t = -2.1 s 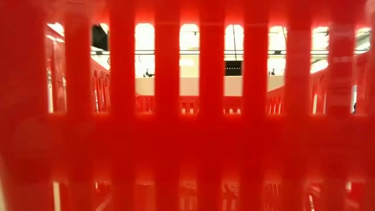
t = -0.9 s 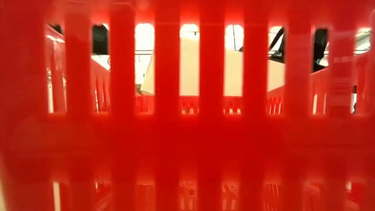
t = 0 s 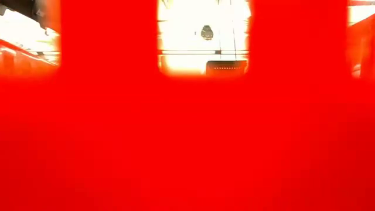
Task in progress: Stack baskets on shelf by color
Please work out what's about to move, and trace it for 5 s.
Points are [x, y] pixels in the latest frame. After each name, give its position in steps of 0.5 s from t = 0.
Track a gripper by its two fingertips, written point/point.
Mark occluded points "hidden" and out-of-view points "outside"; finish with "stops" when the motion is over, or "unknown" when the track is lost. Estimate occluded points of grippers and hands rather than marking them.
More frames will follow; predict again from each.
left gripper: [88, 50]/[82, 53] [88, 50]/[82, 53] [88, 50]/[82, 53] [88, 50]/[82, 53] [91, 47]/[85, 50] [97, 38]/[91, 41] [85, 64]/[76, 67] [76, 85]/[64, 88] outside outside outside
right gripper: outside [190, 36]/[192, 36] [198, 39]/[200, 40] [193, 37]/[196, 38] [200, 38]/[203, 39] [225, 1]/[228, 2] [204, 2]/[206, 6] [185, 7]/[186, 14] [173, 30]/[176, 38] [161, 53]/[165, 62] outside

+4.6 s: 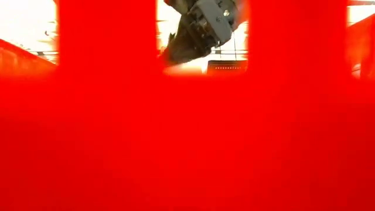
white plastic basket: hidden hidden [198, 2] [193, 10] [185, 23] [188, 32] [188, 32] [188, 40] stops
right gripper: [158, 57]/[163, 67] outside outside outside [190, 18]/[192, 21] [197, 28]/[199, 30] [197, 28]/[199, 31] [194, 33]/[196, 36] [195, 28]/[196, 35] [196, 23]/[196, 34] [197, 18]/[196, 29]

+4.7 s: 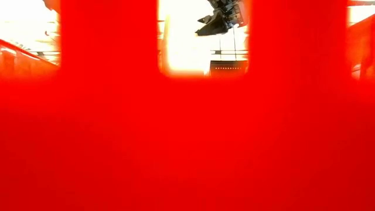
white plastic basket: [188, 66] [188, 66] [189, 66] [190, 65] [196, 59] [195, 64] [193, 66] stops
white plastic basket: [188, 40] [189, 40] [189, 40] [191, 40] [196, 41] [196, 47] [194, 48] [194, 48] [194, 48] [193, 45] [192, 42]
right gripper: [197, 21]/[196, 33] [197, 16]/[197, 26] [198, 11]/[198, 18] [201, 11]/[203, 17] [216, 20]/[221, 47] [220, 29]/[219, 45] [209, 15]/[206, 23] [203, 22]/[202, 27] [197, 29]/[199, 32] [195, 28]/[196, 30] [195, 23]/[196, 25]

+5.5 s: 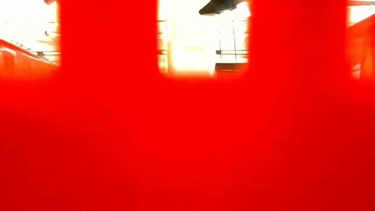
white plastic basket: [192, 42] [193, 42] [195, 46] [194, 50] [192, 54] [191, 57] [190, 59] [191, 61] stops
left gripper: [105, 32]/[100, 35] [105, 32]/[100, 35] [105, 34]/[100, 37] [105, 37]/[100, 40] [105, 40]/[100, 43] [105, 43]/[100, 46] outside outside outside outside outside
right gripper: [199, 12]/[200, 14] [196, 21]/[198, 23] [200, 23]/[201, 26] [196, 31]/[198, 34] [188, 43]/[189, 45] [179, 54]/[181, 57] outside outside outside outside outside

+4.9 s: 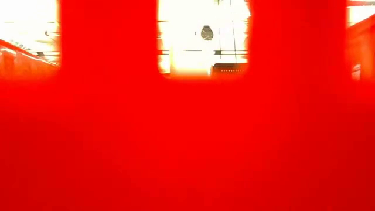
red slotted basket: [187, 111] [187, 111] [174, 111] [161, 111] stops
red slotted basket: hidden hidden hidden [154, 21] [143, 31] [142, 62] [146, 69] [150, 73] stops
left gripper: outside outside outside [123, 13]/[120, 15] [115, 14]/[113, 17] [107, 18]/[105, 20] [106, 21]/[104, 24] [105, 23]/[103, 25] stops
right gripper: outside outside outside outside [143, 23]/[146, 25] [139, 59]/[142, 60] [138, 63]/[141, 64] [138, 66]/[141, 67] [138, 70]/[142, 71] [138, 75]/[145, 77] [138, 68]/[145, 76]

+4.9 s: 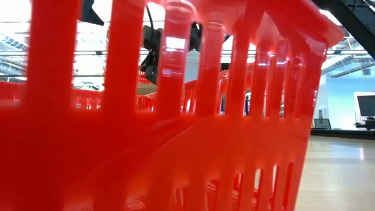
red slotted basket: [161, 111] [161, 111] [161, 111] [161, 111] [161, 111] [170, 106] [169, 69] [158, 13] [156, 11] [156, 22] [155, 33]
left gripper: [104, 23]/[103, 26] [111, 29]/[109, 31] [119, 34]/[116, 36] [122, 20]/[119, 23] outside outside outside outside outside outside [149, 21]/[145, 25]
right gripper: [138, 68]/[145, 76] outside outside outside [299, 21]/[311, 15] [318, 56]/[332, 58] outside outside outside outside [151, 29]/[153, 32]

